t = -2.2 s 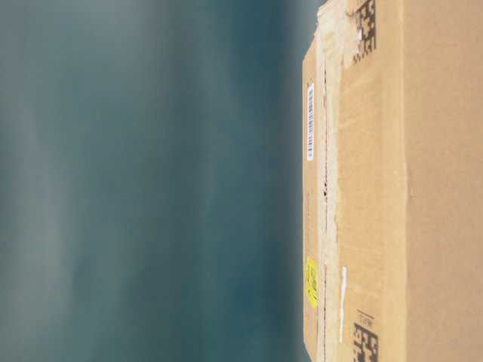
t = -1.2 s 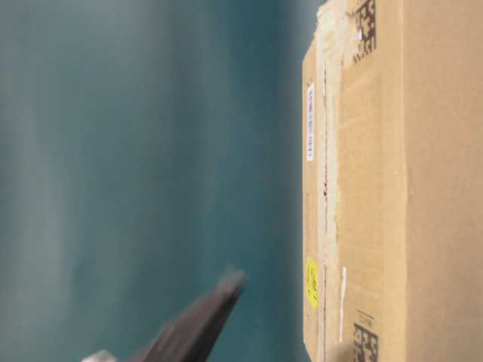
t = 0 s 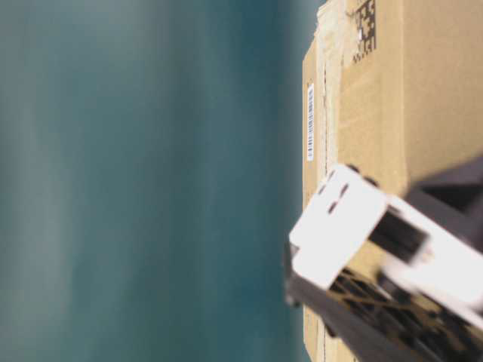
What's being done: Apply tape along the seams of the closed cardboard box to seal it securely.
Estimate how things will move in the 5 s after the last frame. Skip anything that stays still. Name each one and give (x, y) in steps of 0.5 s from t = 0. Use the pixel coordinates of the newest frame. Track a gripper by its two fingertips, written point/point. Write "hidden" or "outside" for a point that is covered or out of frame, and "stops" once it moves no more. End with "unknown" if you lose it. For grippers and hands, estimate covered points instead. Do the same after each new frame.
strip of brown packing tape: hidden hidden hidden (254, 126) (282, 145) (310, 163) (324, 175) (328, 183) (328, 188) (327, 193) (326, 197)
left gripper: outside outside outside (209, 156)/(220, 157) (253, 181)/(262, 184) (296, 206)/(304, 211) (318, 220)/(324, 227) (326, 227)/(331, 236) (321, 224)/(333, 239) (312, 217)/(334, 240) (302, 210)/(335, 242)
right gripper: outside outside outside outside outside outside outside (241, 188)/(255, 183) (274, 195)/(287, 190) (296, 199)/(308, 194) (318, 203)/(329, 198)

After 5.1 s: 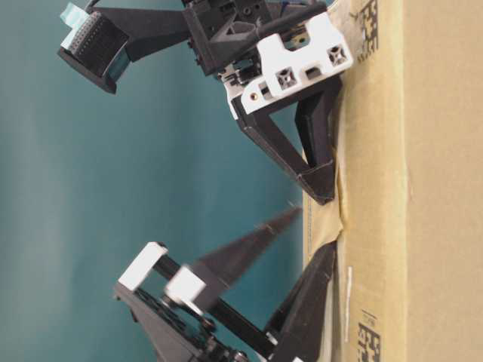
strip of brown packing tape: (326, 198) (330, 201) (334, 204) (335, 203) (334, 201) (333, 198) (332, 196) (331, 196) (332, 196) (334, 196) (340, 196)
left gripper: (300, 209)/(335, 242) (297, 215)/(336, 262) (293, 220)/(338, 281) (297, 215)/(335, 269) (304, 202)/(329, 237) (311, 189)/(324, 206) (318, 187)/(324, 195) (323, 211)/(328, 219) (323, 235)/(333, 245) (327, 214)/(340, 222) (336, 205)/(349, 213)
right gripper: (322, 204)/(333, 199) (325, 203)/(336, 198) (328, 202)/(339, 197) (326, 200)/(337, 195) (322, 196)/(332, 192) (318, 192)/(328, 188) (317, 195)/(327, 191) (320, 186)/(329, 182) (322, 174)/(331, 170) (323, 196)/(334, 190) (332, 211)/(342, 206)

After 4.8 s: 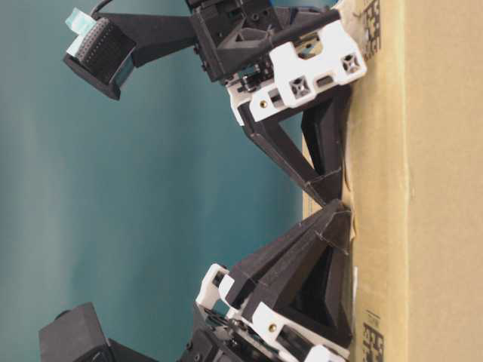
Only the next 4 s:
left gripper: (337, 200)/(349, 210) (336, 221)/(351, 227) (327, 268)/(340, 273) (312, 310)/(321, 315) outside outside outside outside outside
right gripper: (330, 210)/(340, 204) (337, 200)/(348, 195) (327, 151)/(338, 146) (305, 104)/(315, 100) outside outside outside outside outside

